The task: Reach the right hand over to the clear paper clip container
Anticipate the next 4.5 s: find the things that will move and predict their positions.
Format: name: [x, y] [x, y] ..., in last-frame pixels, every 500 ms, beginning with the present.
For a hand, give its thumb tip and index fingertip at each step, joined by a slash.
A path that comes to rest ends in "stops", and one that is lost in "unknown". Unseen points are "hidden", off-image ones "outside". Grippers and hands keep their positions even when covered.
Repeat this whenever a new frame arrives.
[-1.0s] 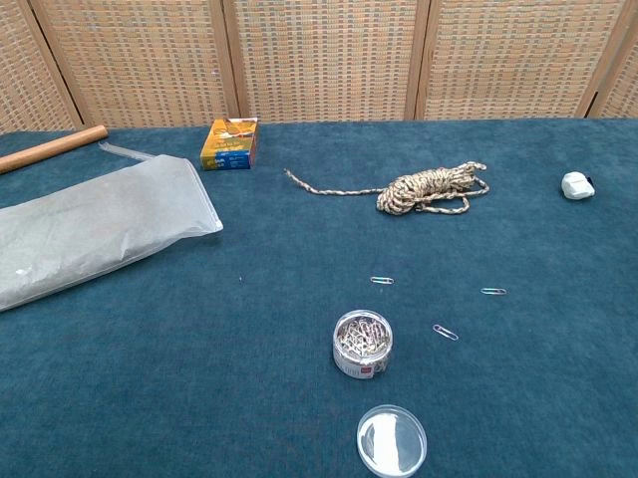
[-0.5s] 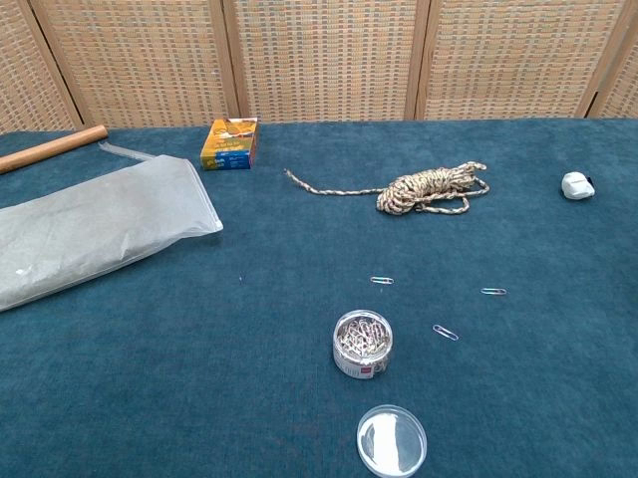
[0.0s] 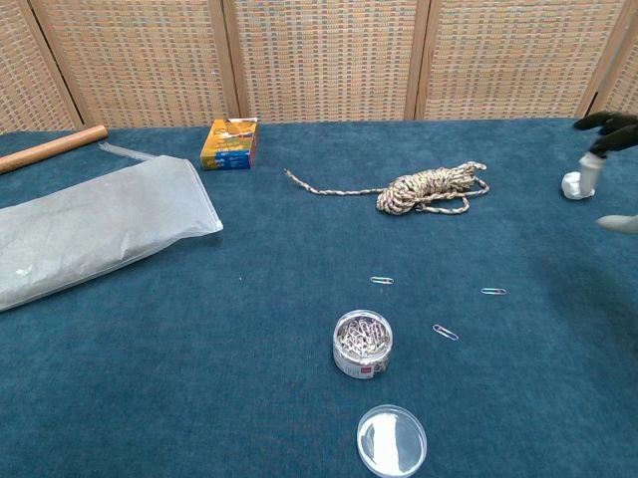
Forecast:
silver paper clip: [493, 291] [493, 291] [493, 291] [493, 291] [493, 291] [498, 288] [468, 278] [392, 291] [368, 313] [363, 333]
right robot hand: [599, 221]/[585, 192] [507, 270]/[497, 248] [484, 289]/[478, 270] [475, 296]/[469, 279] [481, 299]/[477, 286] [489, 293]/[489, 287] [459, 282]/[461, 278] [380, 298]/[381, 294] [359, 320]/[359, 315] [365, 334]/[345, 298]

